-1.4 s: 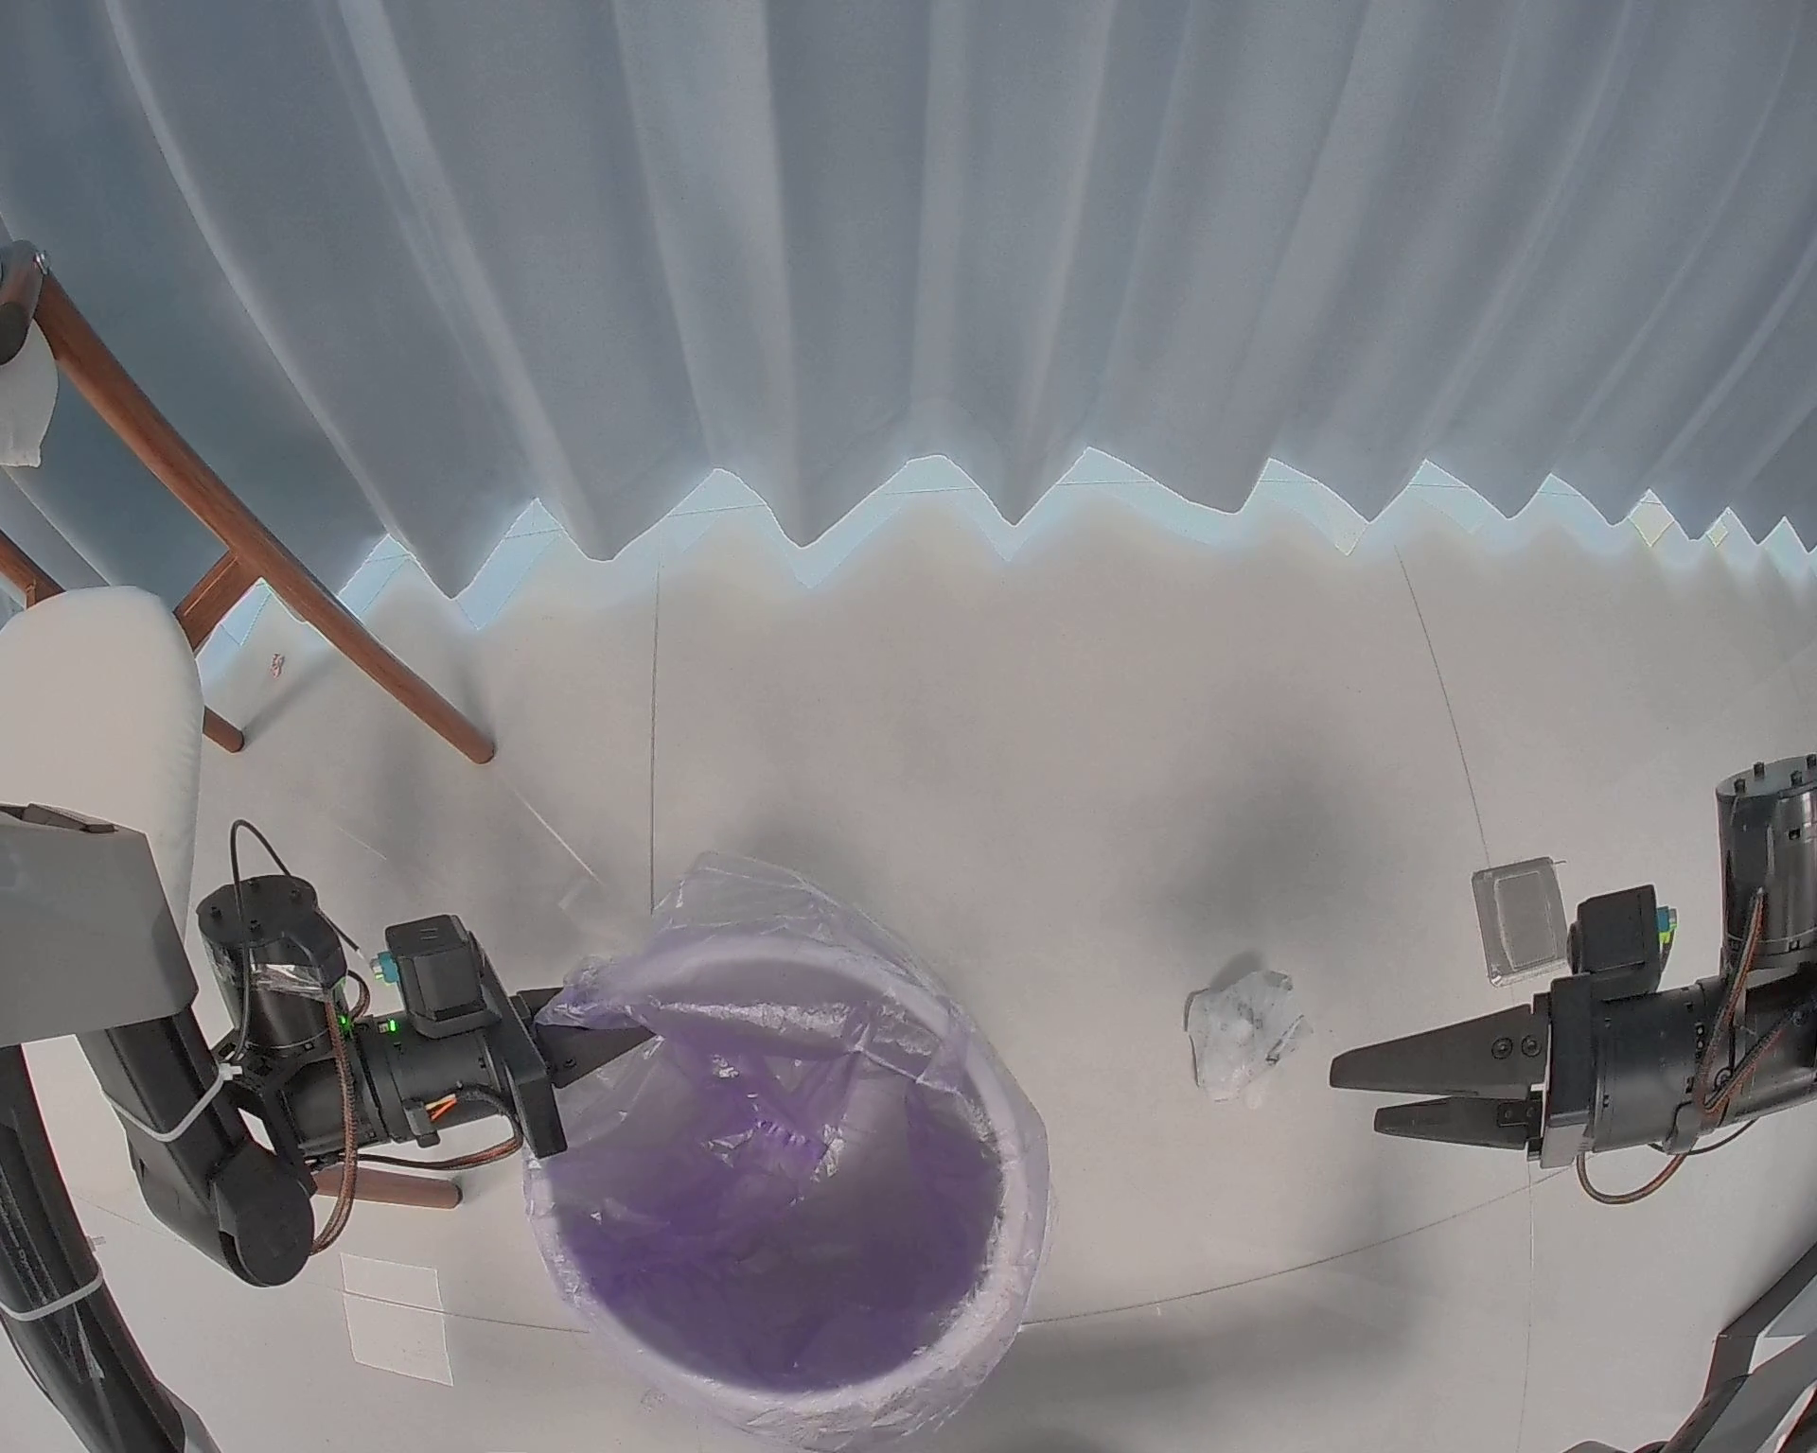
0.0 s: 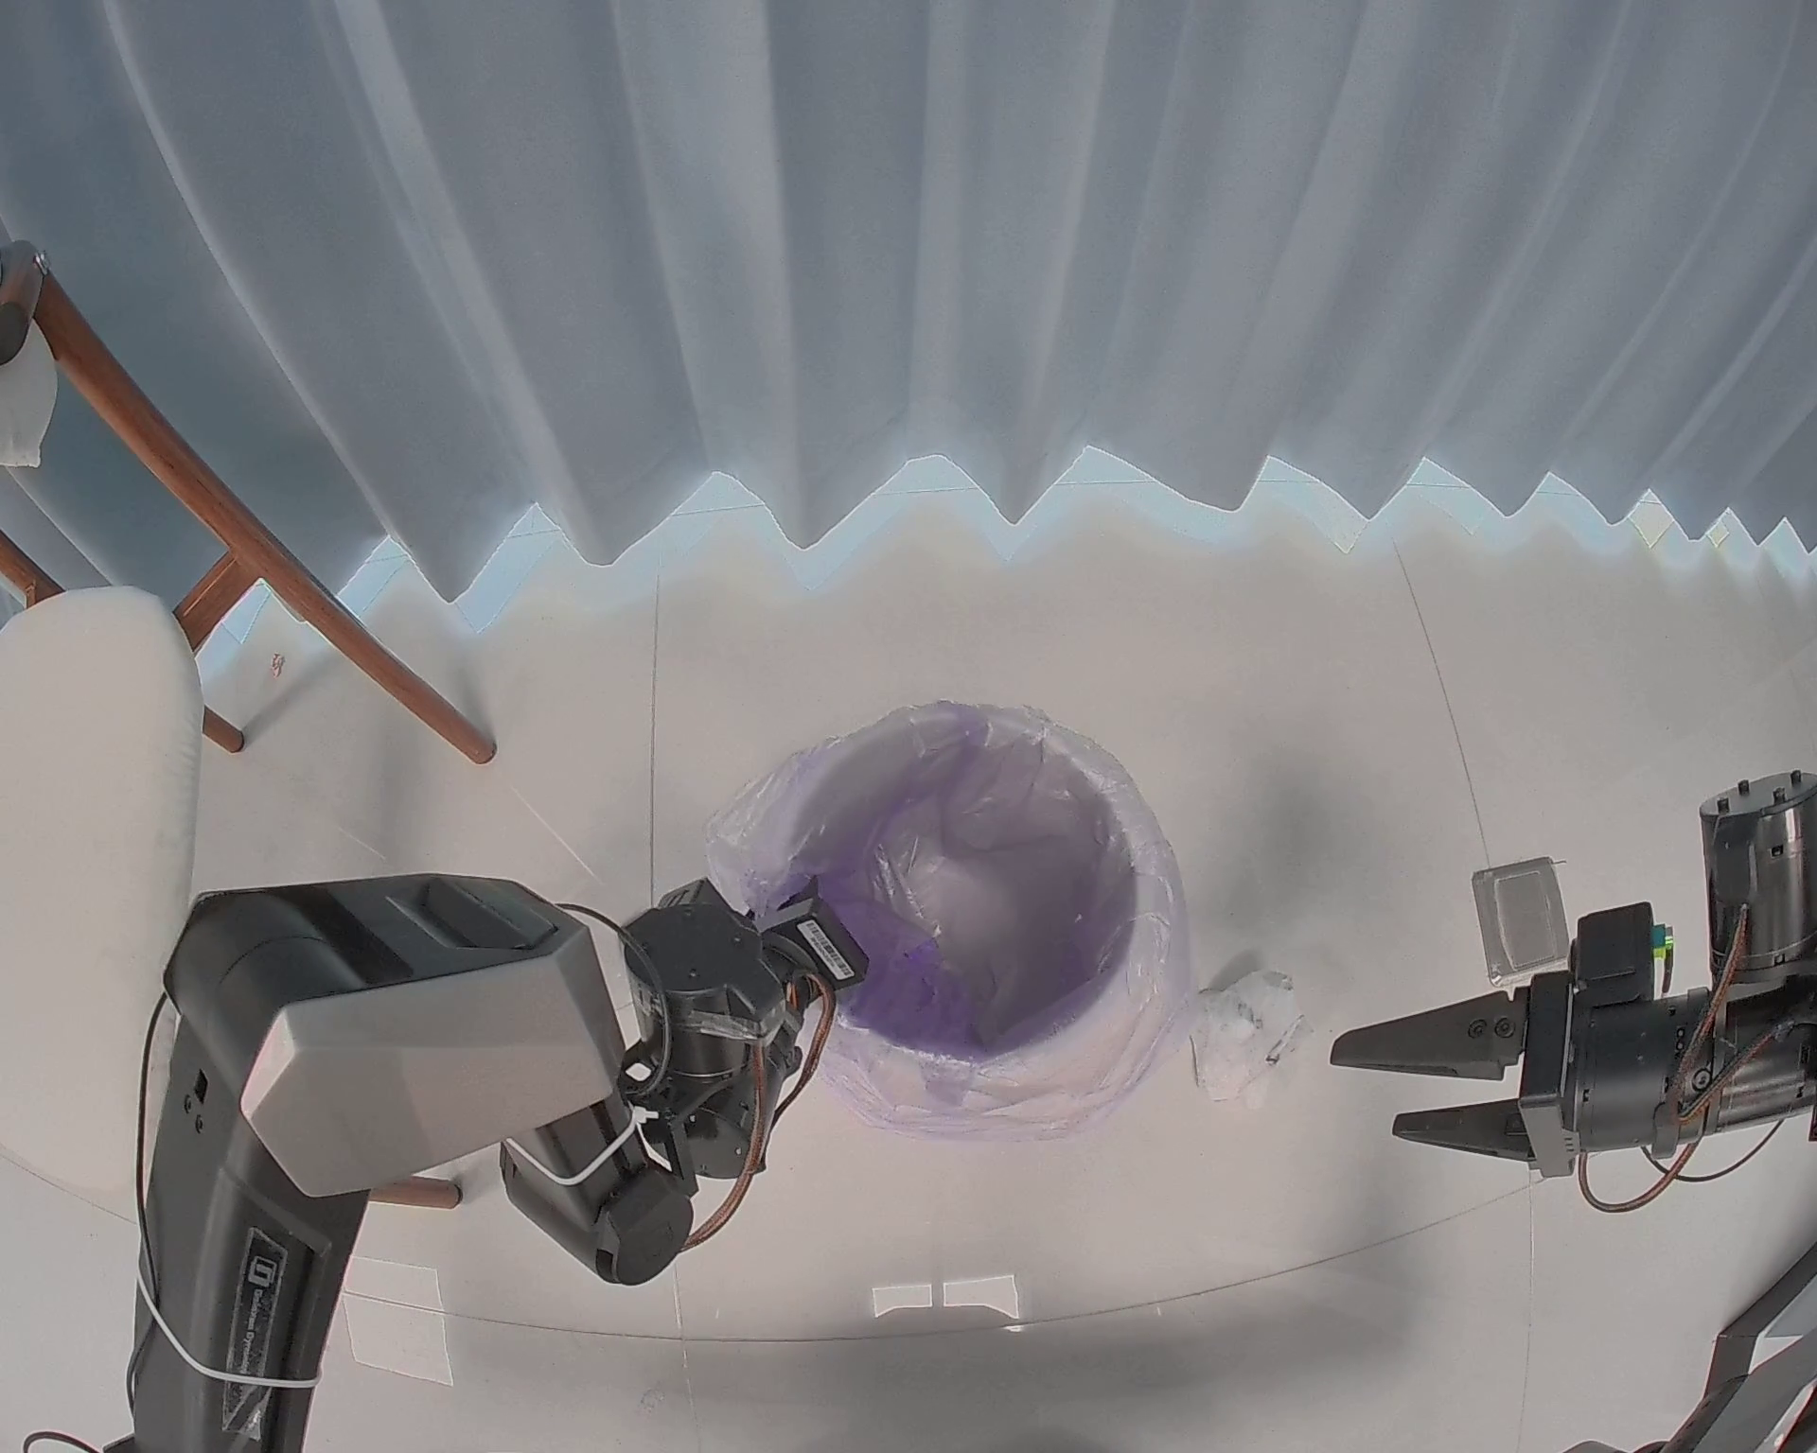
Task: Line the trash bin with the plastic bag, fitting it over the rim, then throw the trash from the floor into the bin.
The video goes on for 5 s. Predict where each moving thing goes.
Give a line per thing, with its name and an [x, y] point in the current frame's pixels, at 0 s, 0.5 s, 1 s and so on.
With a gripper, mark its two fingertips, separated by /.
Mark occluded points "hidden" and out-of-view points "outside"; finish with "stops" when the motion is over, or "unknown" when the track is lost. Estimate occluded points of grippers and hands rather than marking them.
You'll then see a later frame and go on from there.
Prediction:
white trash bin: [968, 919] [959, 923] [949, 927] [943, 928] [934, 930] [920, 953] [962, 1033] [983, 1010] [982, 1013] [981, 1040] [980, 1042]
purple plastic bag: [957, 919] [954, 924] [952, 929] [945, 931] [932, 933] [920, 955] [962, 1033] [988, 1015] [985, 1014] [982, 1034] [982, 1036]
robot's left gripper: [790, 880]/[807, 873] [752, 925]/[877, 877] [650, 962]/[785, 913] [545, 847]/[656, 765] [511, 822]/[591, 713] [499, 818]/[575, 707] [491, 822]/[566, 712] [491, 836]/[575, 736] [498, 841]/[587, 747] [541, 893]/[637, 822] [571, 1143]/[687, 1110]
robot's right gripper: [1343, 1065]/[1404, 1134] [1342, 1053]/[1416, 1129] [1259, 979]/[1340, 1103] [1048, 990]/[1153, 1102] [968, 988]/[1064, 1103] [1030, 1071]/[1048, 1084] [1126, 1057]/[1146, 1058] [1139, 968]/[1155, 965] [1121, 920]/[1145, 919] [1058, 895]/[1190, 899] [1115, 726]/[1240, 778]

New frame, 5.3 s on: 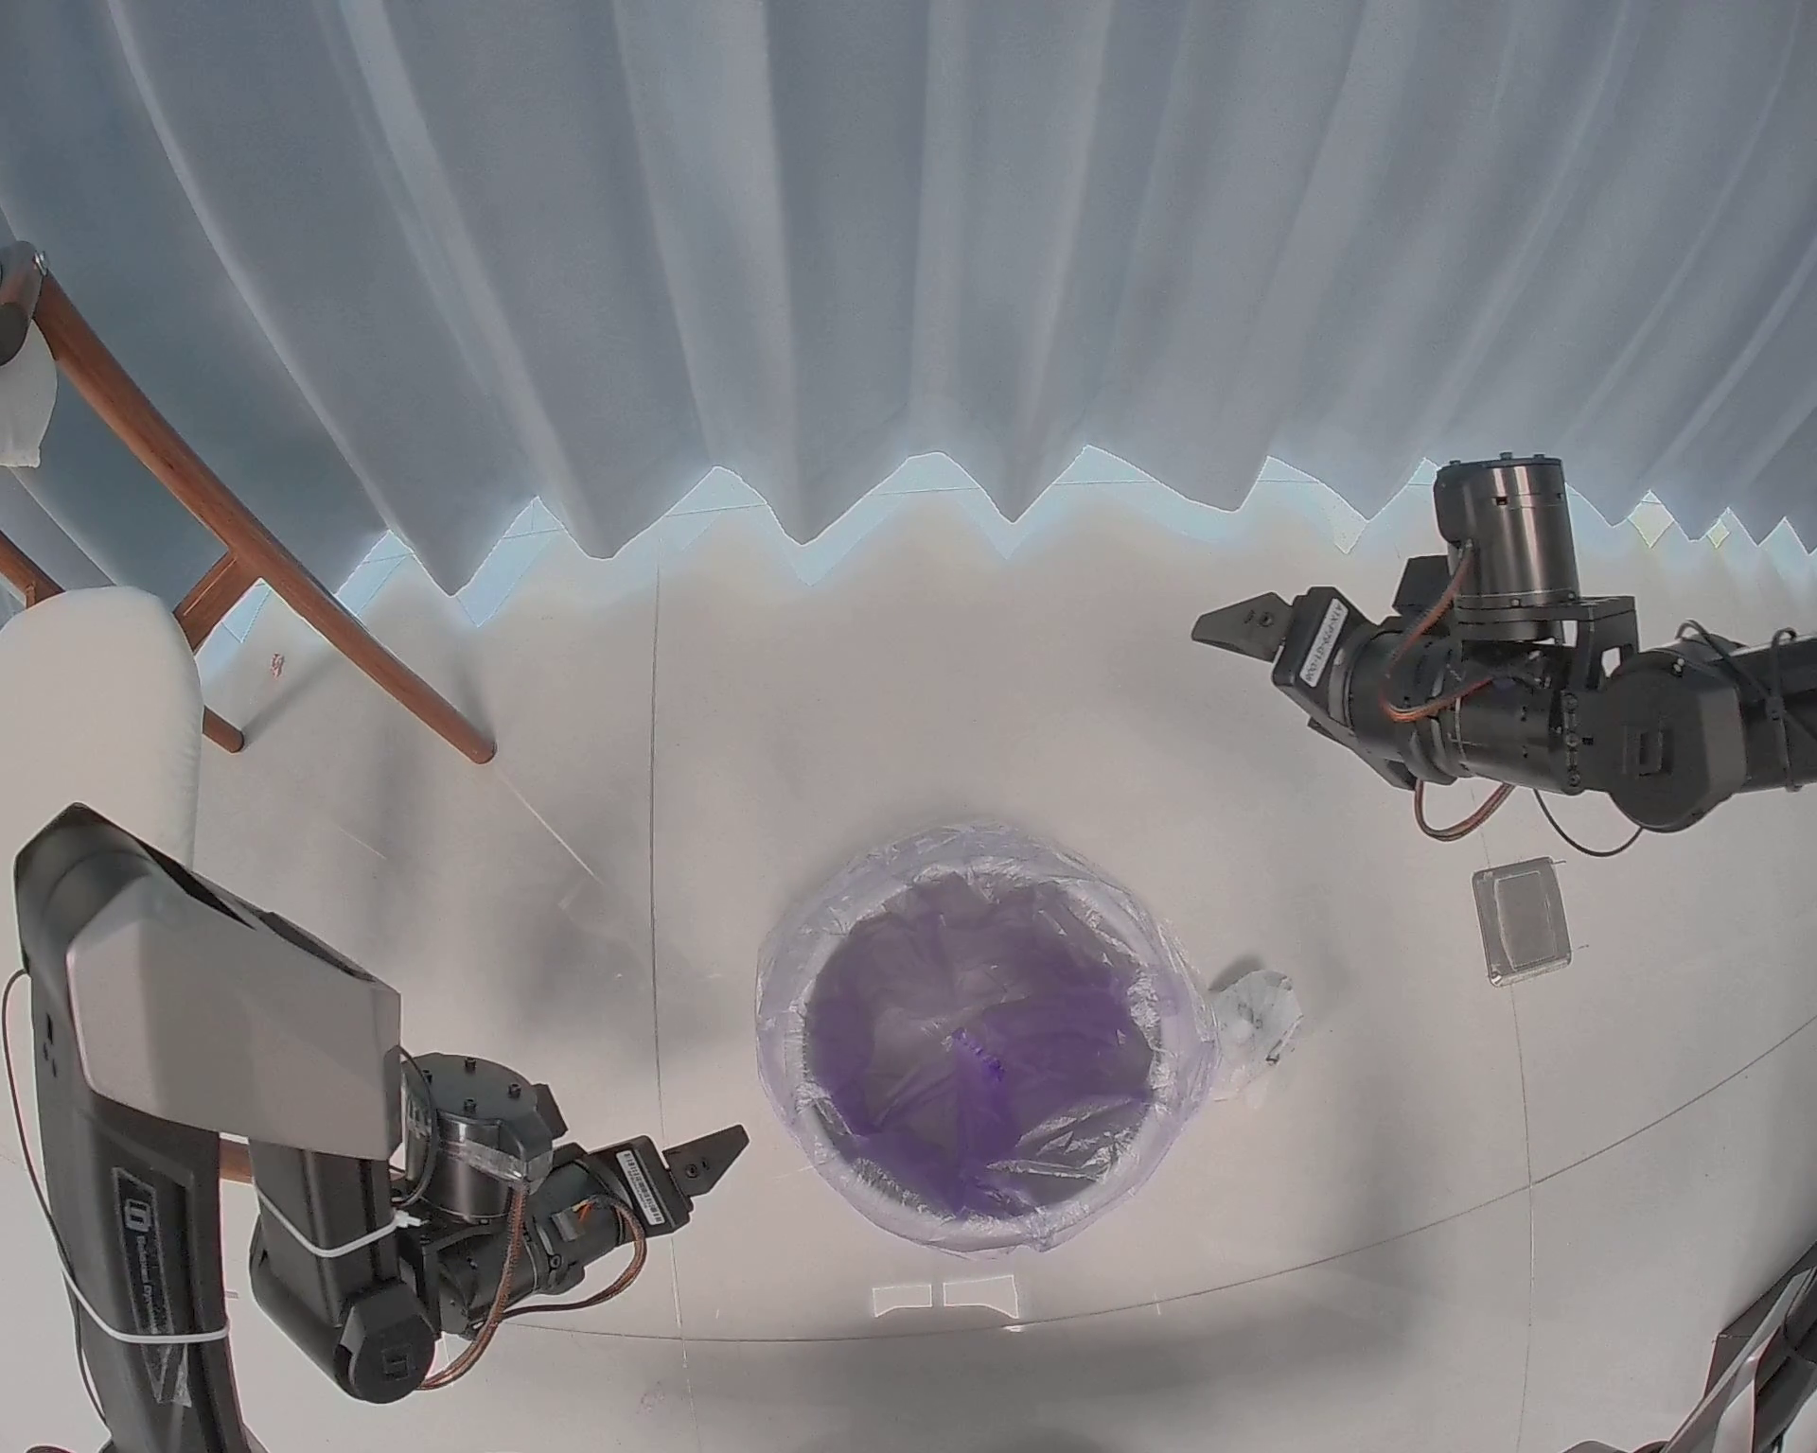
robot's left gripper: [627, 1167]/[738, 1135] [682, 1114]/[783, 1078] [691, 1111]/[794, 1074] [674, 1109]/[785, 1079] [684, 1084]/[790, 1053] [703, 1103]/[800, 1080] [711, 1080]/[813, 1049] [727, 1030]/[833, 1001] [679, 1023]/[767, 991] [750, 1058]/[754, 1057] [800, 1075]/[805, 1074]
robot's right gripper: [1205, 643]/[1316, 730] [1273, 650]/[1378, 744] [1297, 649]/[1399, 744] [1320, 670]/[1420, 763] [1332, 678]/[1431, 771] [1335, 682]/[1433, 775] [1339, 677]/[1436, 770] [1340, 672]/[1438, 766] [1338, 685]/[1436, 778] [1329, 720]/[1429, 809] [1328, 732]/[1428, 819]

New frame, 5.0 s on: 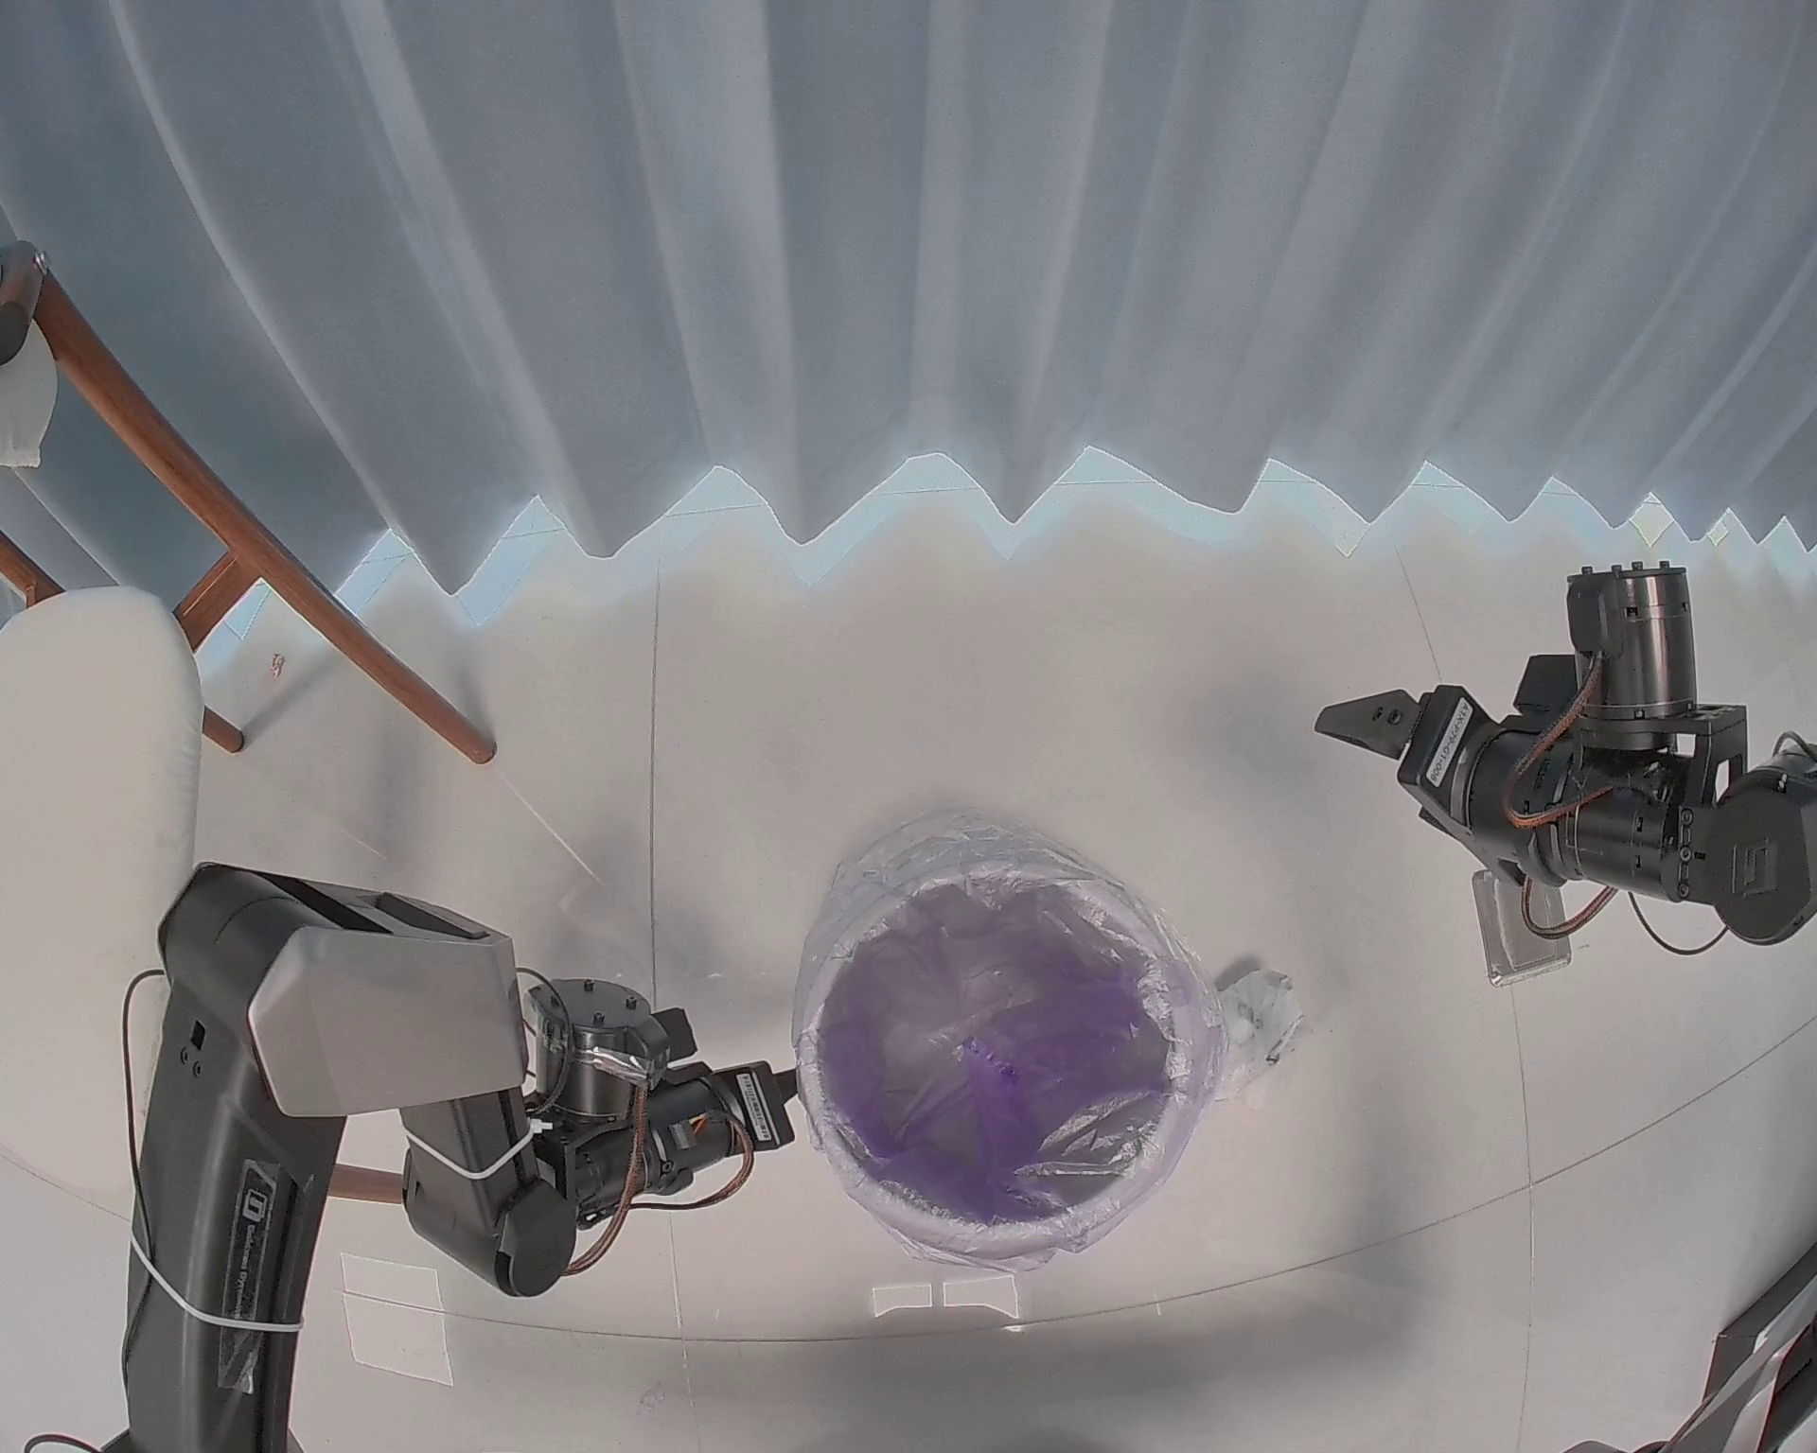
white trash bin: [996, 1047] [1002, 1042] [1007, 1036] [1011, 1031] [1011, 982] [1011, 968] stops
purple plastic bag: [1002, 1042] [1009, 1037] [1015, 1033] [1019, 1028] [1019, 982] [1019, 970] stops
crumpled white paper: [1244, 1033] [1244, 1033] [1244, 1033] [1244, 1031] [1244, 991] [1246, 979] stops
robot's left gripper: [800, 1075]/[805, 1074] [833, 1030]/[838, 1029] [825, 1034]/[829, 1032] [765, 971]/[769, 969] [536, 750]/[538, 745] [407, 734]/[410, 731] [322, 759]/[375, 699] [266, 837]/[320, 777] [261, 869]/[315, 811] [246, 898]/[300, 840] [234, 897]/[287, 838]
robot's right gripper: [1328, 732]/[1428, 819] [1327, 729]/[1427, 817] [1328, 728]/[1428, 816] [1333, 776]/[1433, 859] [1347, 944]/[1450, 1003] [1328, 1051]/[1435, 1086] [1344, 1053]/[1449, 1082] [1406, 1035]/[1502, 1046] [1344, 986]/[1438, 996] [1268, 973]/[1360, 977] [1234, 974]/[1325, 977]

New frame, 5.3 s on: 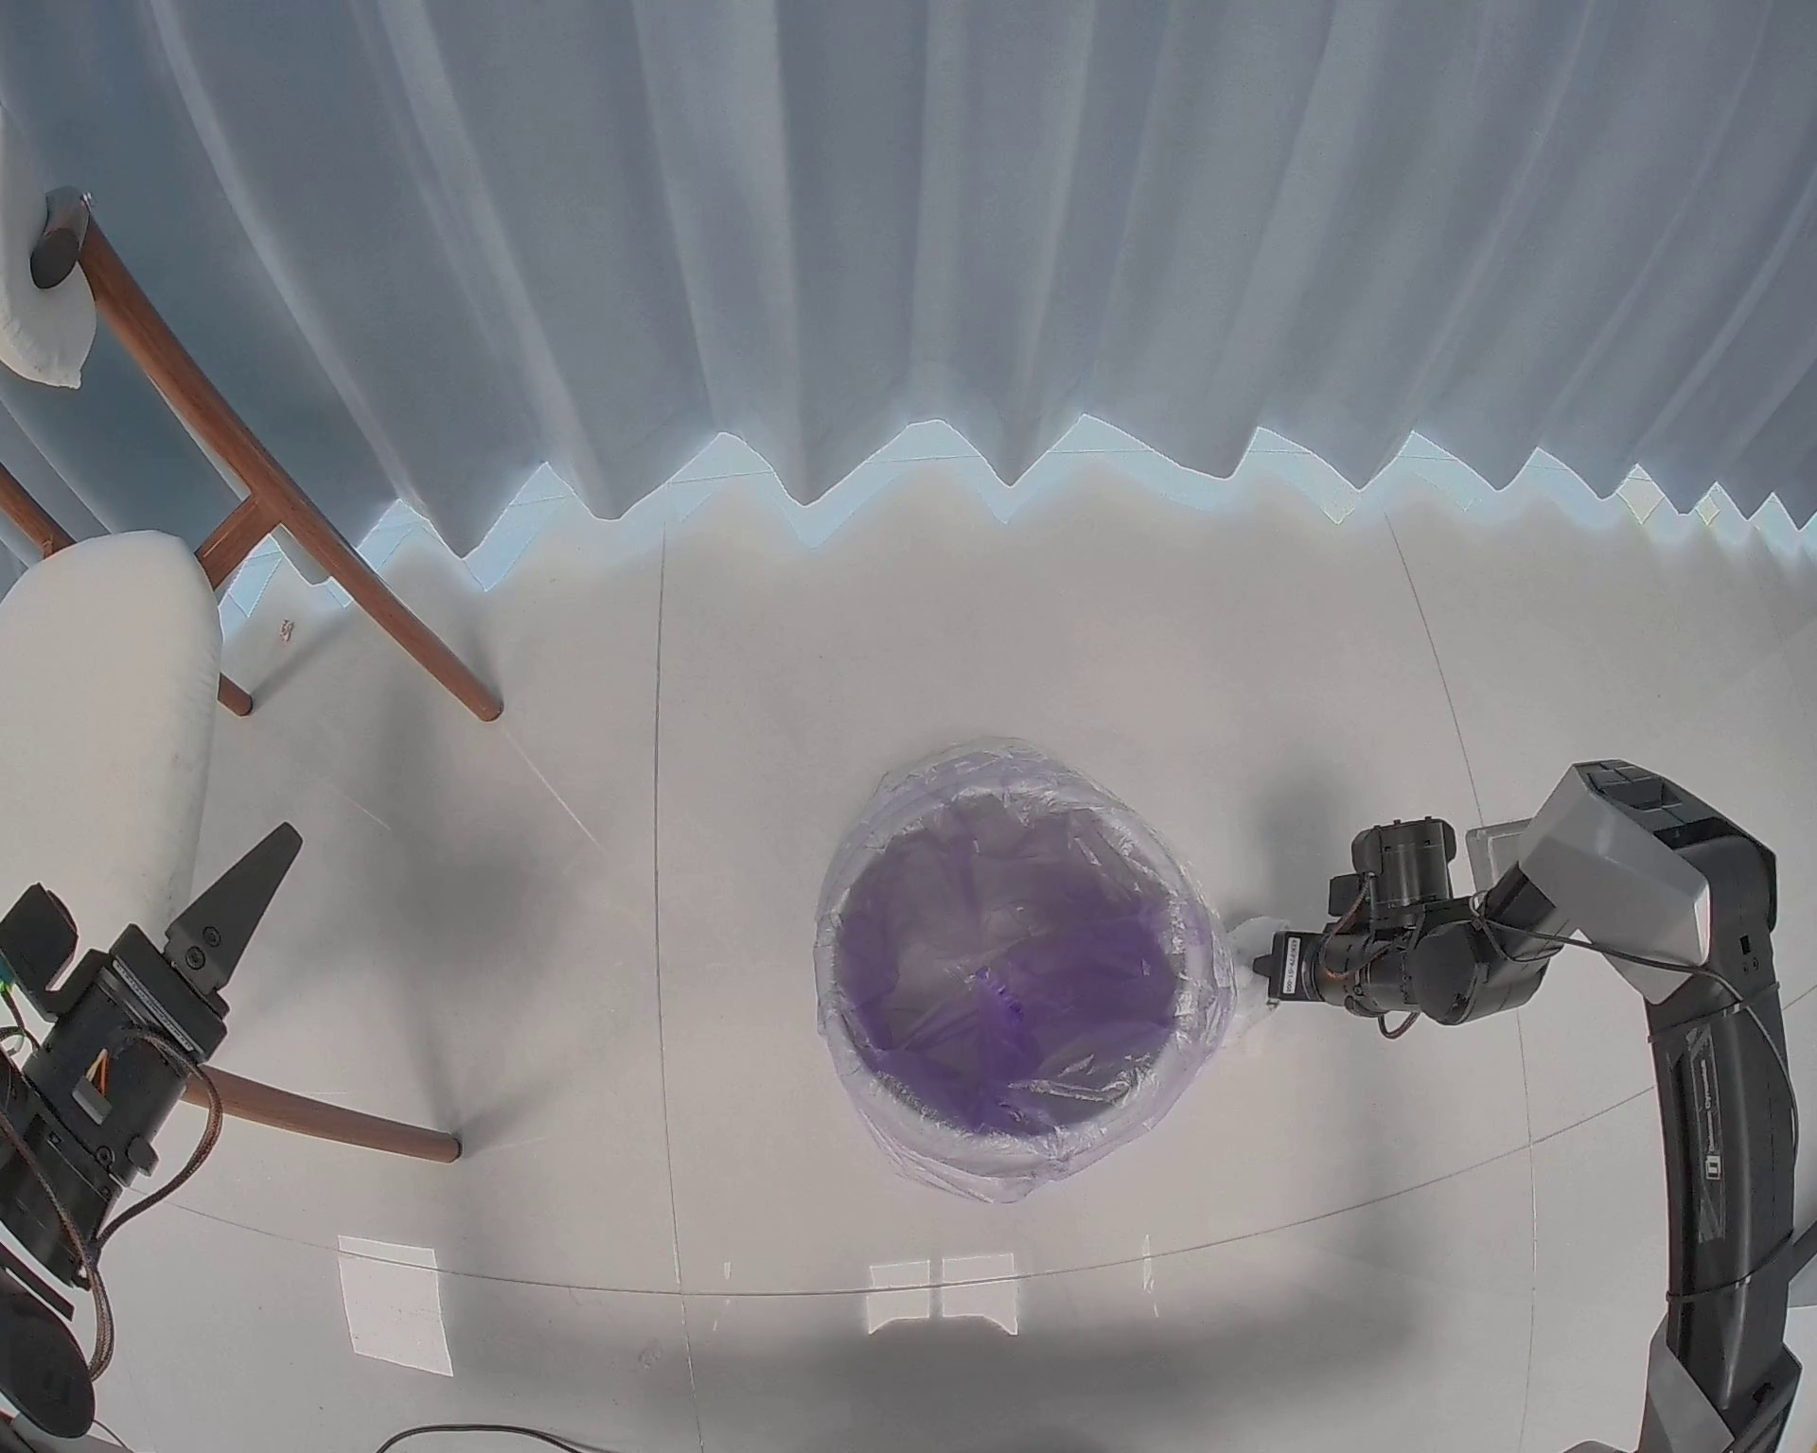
crumpled white paper: [1241, 976] [1308, 964] [1357, 941] [1305, 901] [1181, 897] [1073, 930] [1049, 965] [1042, 985] stops
robot's left gripper: [234, 896]/[287, 838] [239, 897]/[296, 844] [276, 901]/[346, 863] [284, 906]/[357, 869] [285, 912]/[359, 874] [278, 913]/[352, 874] [275, 909]/[349, 870] [284, 906]/[362, 873] [272, 892]/[359, 881] [207, 898]/[290, 910] [135, 1104]/[224, 1187]
robot's right gripper: [1261, 969]/[1290, 970] [1329, 955]/[1337, 959] [1419, 984]/[1424, 994] [1372, 863]/[1376, 870] [1230, 896]/[1240, 897] [1113, 935]/[1123, 933] [1036, 938]/[1147, 916] [1206, 789]/[1302, 819] [1604, 828]/[1681, 843] [1695, 1121]/[1779, 1045] [1716, 1203]/[1813, 1131]

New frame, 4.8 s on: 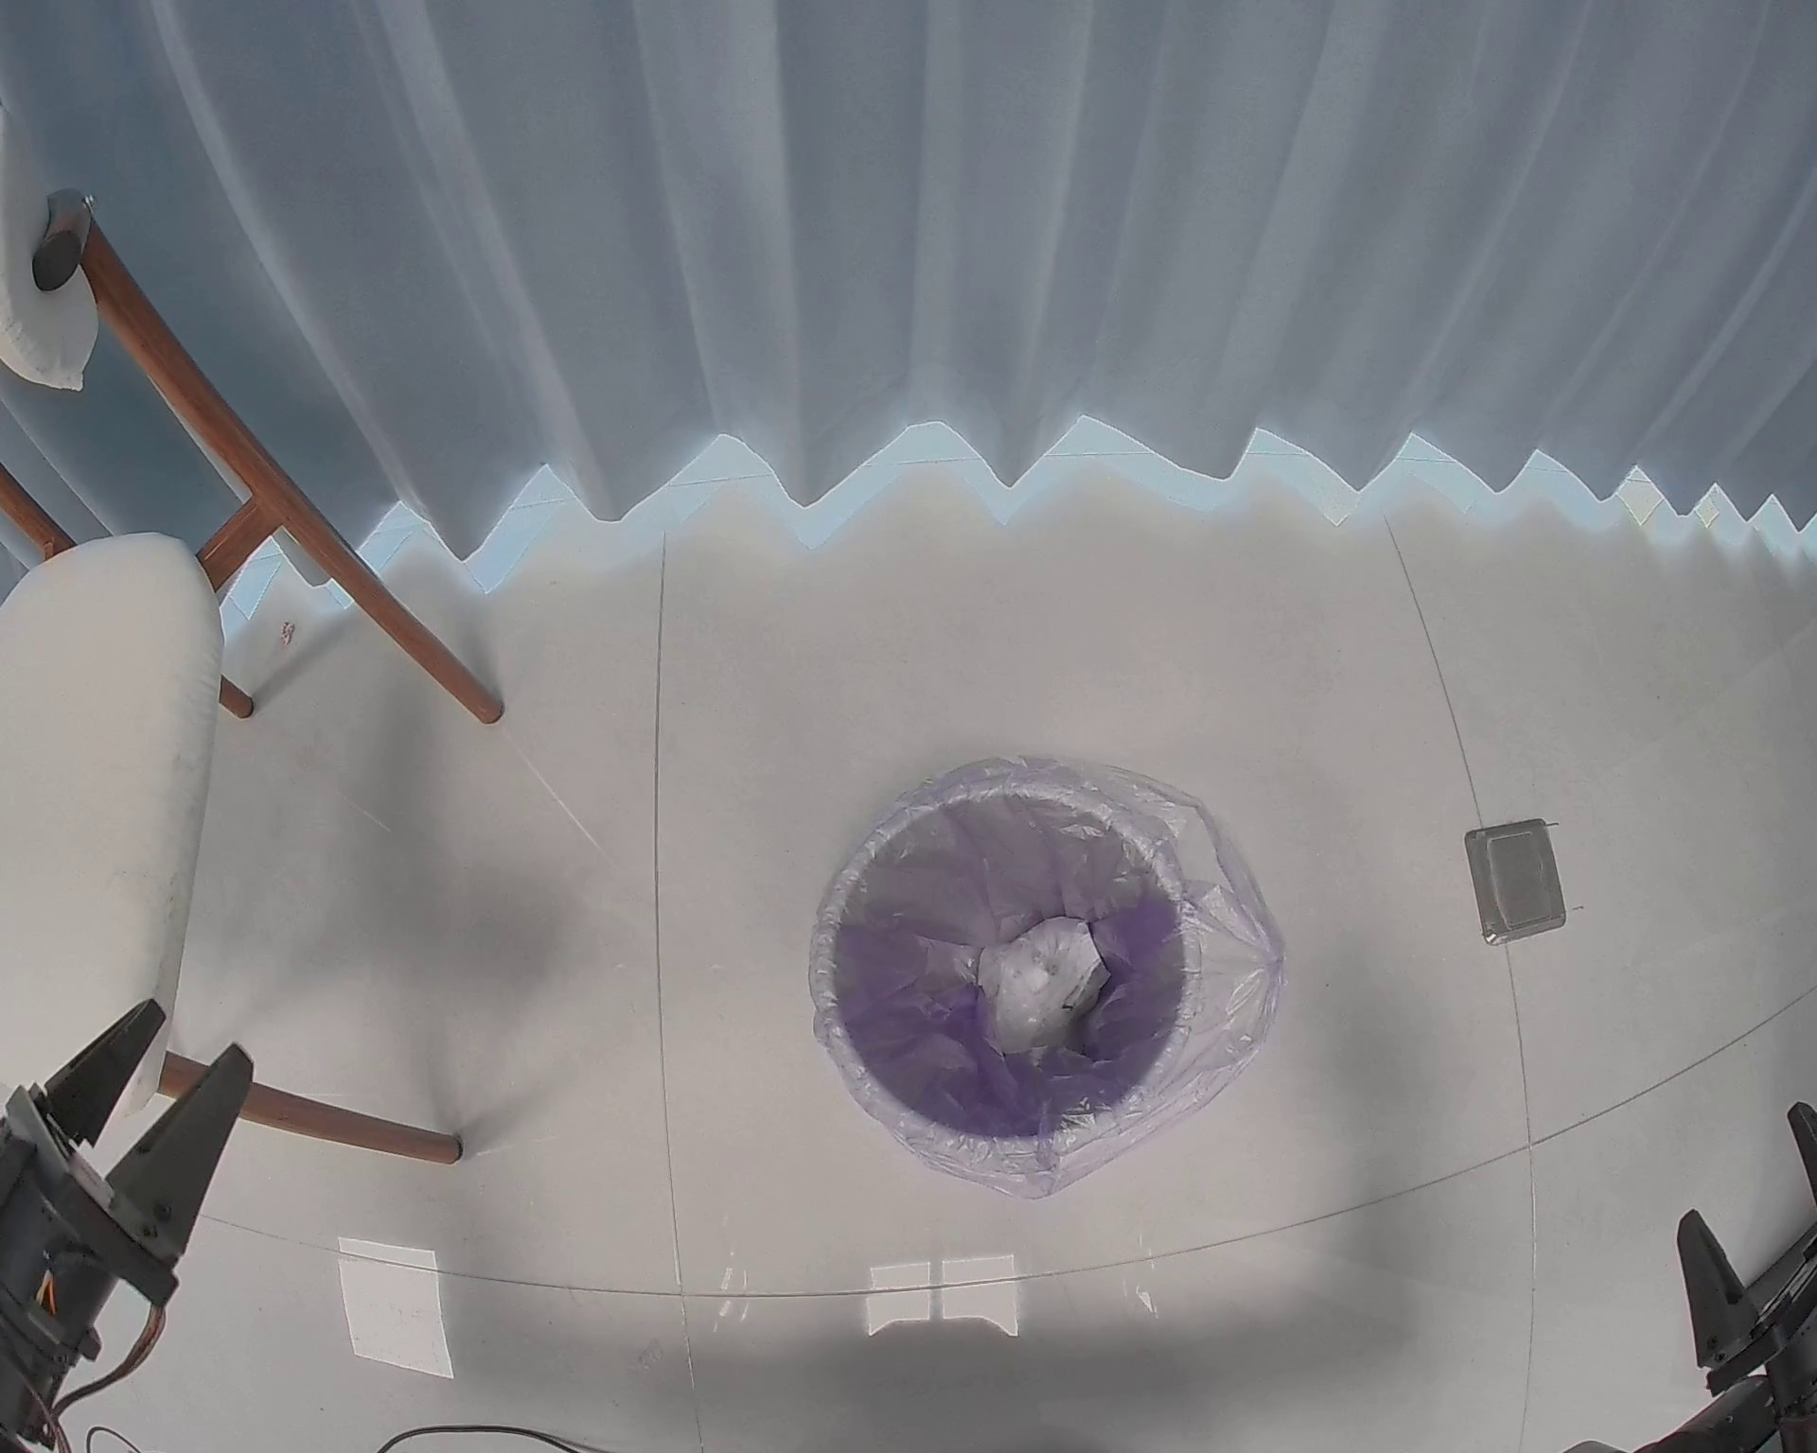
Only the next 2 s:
robot's left gripper: [156, 1006]/[237, 1057] [96, 1200]/[195, 1232] [71, 1219]/[165, 1232] [82, 1216]/[199, 1261] [91, 1225]/[219, 1291]
robot's right gripper: [1691, 1219]/[1792, 1118] [1731, 1195]/outside [1711, 1214]/[1808, 1151] [1707, 1214]/[1804, 1153] [1722, 1204]/[1815, 1152]

